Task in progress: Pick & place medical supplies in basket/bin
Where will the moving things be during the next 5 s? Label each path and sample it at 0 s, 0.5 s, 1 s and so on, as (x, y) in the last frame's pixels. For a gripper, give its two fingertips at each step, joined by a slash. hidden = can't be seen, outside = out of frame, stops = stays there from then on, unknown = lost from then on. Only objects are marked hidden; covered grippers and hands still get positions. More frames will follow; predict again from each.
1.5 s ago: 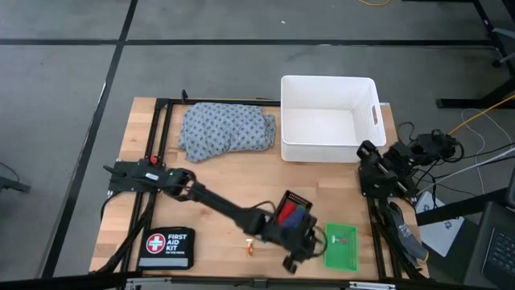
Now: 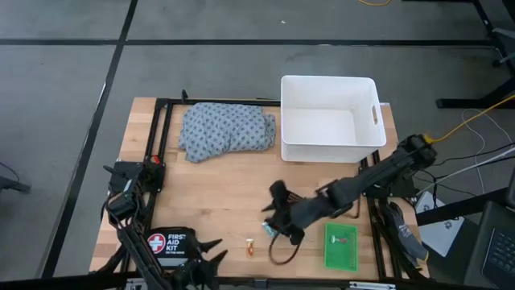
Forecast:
robot's left gripper: (222, 240)/(227, 250) (222, 235)/(226, 245) (211, 248)/(214, 259) outside outside outside outside outside stops
robot's right gripper: (265, 220)/(262, 211) (262, 242)/(262, 233) (246, 247)/(250, 241) (245, 253)/(251, 250) (241, 255)/(246, 251) (250, 262)/(257, 259) (247, 254)/(254, 251) (246, 250)/(253, 248) (246, 251)/(253, 249) (240, 254)/(245, 253) (240, 251)/(244, 247)

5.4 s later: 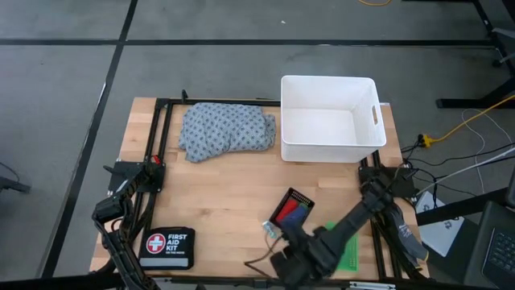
small orange vial with white cap: hidden hidden (323, 229) hidden hidden hidden hidden hidden (331, 250) stops
black basket with red and blue rolls: (292, 213) (292, 213) (292, 213) (292, 213) (292, 213) (292, 213) (292, 213) (292, 213) (299, 203) (302, 197) (303, 195)
robot's left gripper: outside outside outside outside outside outside (254, 280)/outside (253, 281)/outside (251, 284)/outside (249, 286)/outside outside
robot's right gripper: (291, 250)/(296, 246) (315, 265)/(320, 262) (317, 236)/(321, 234) (333, 240)/(337, 238) (334, 249)/(340, 245) (323, 243)/(332, 236) (279, 253)/(284, 246) (273, 244)/(274, 243) (287, 227)/(287, 227) (291, 218)/(291, 218) (266, 234)/(271, 229)

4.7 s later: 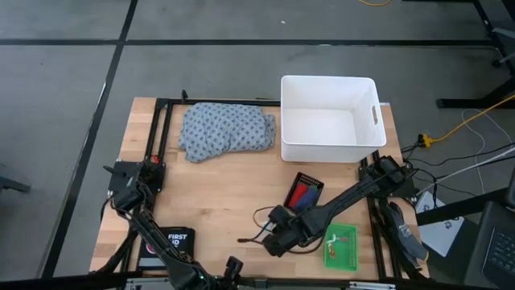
robot's left gripper: (247, 288)/outside outside outside outside outside outside outside outside outside (237, 265)/(235, 277) (240, 230)/(239, 241)
robot's right gripper: (276, 230)/(277, 229) (264, 233)/(271, 227) (266, 233)/(272, 228) (268, 231)/(271, 228) (267, 237)/(270, 234) (321, 240)/(324, 238) (338, 256)/(342, 254) (334, 255)/(340, 251) (322, 252)/(330, 247) (292, 256)/(297, 248) (283, 273)/(284, 260)

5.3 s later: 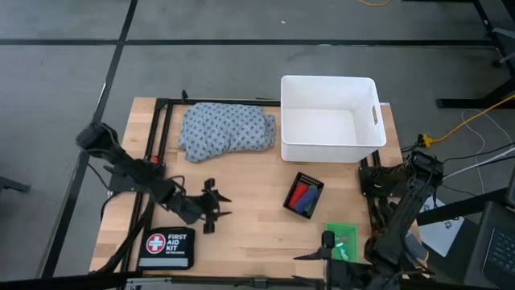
robot's left gripper: (234, 206)/(234, 216) (234, 203)/(233, 214) (237, 201)/(236, 212) (237, 203)/(236, 214) (240, 200)/(238, 211) (241, 199)/(239, 210) (240, 203)/(238, 213) (240, 203)/(238, 214) (240, 203)/(238, 214) (240, 201)/(239, 212) (237, 170)/(240, 180)
robot's right gripper: (293, 274)/(294, 259) outside/(289, 288) (278, 232)/(272, 221) (280, 194)/(278, 182) (309, 217)/(305, 206) (333, 231)/(326, 220) (359, 225)/(351, 214) (372, 218)/(364, 207) (375, 236)/(366, 228) (387, 247)/(377, 243) (386, 246)/(376, 242)

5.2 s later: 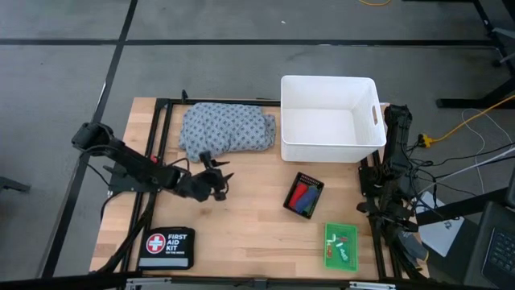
folded blue patterned hospital gown: (225, 130) (225, 130) (226, 130) (226, 130) (226, 130) (229, 133) (226, 145) (245, 135) (258, 125) (296, 119) (307, 108)
robot's left gripper: (233, 164)/(237, 174) (229, 149)/(234, 163) (222, 138)/(227, 152) (215, 136)/(220, 148) (219, 137)/(220, 139) (224, 130)/(224, 130) (216, 117)/(216, 117) (217, 107)/(217, 107) (227, 92)/(227, 92) (284, 74)/(284, 74) (316, 48)/(316, 48)

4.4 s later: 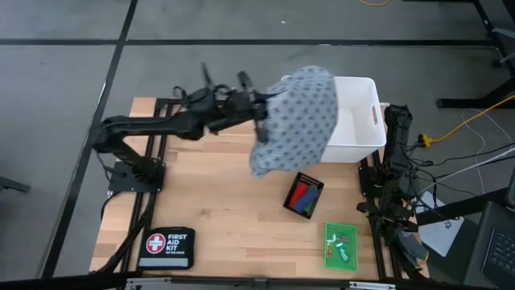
folded blue patterned hospital gown: (294, 122) (305, 110) (317, 99) (322, 94) (319, 100) (316, 104) (315, 106) (307, 120) stops
robot's left gripper: (273, 79)/(273, 79) (314, 53)/(314, 53) (313, 39)/(313, 39) (316, 47)/(317, 50) (315, 44)/(318, 55) (315, 45)/(318, 57) (317, 46)/(320, 62) (317, 62)/(317, 78) (314, 57)/(317, 72) (265, 62)/(267, 79) (192, 157)/(186, 177)

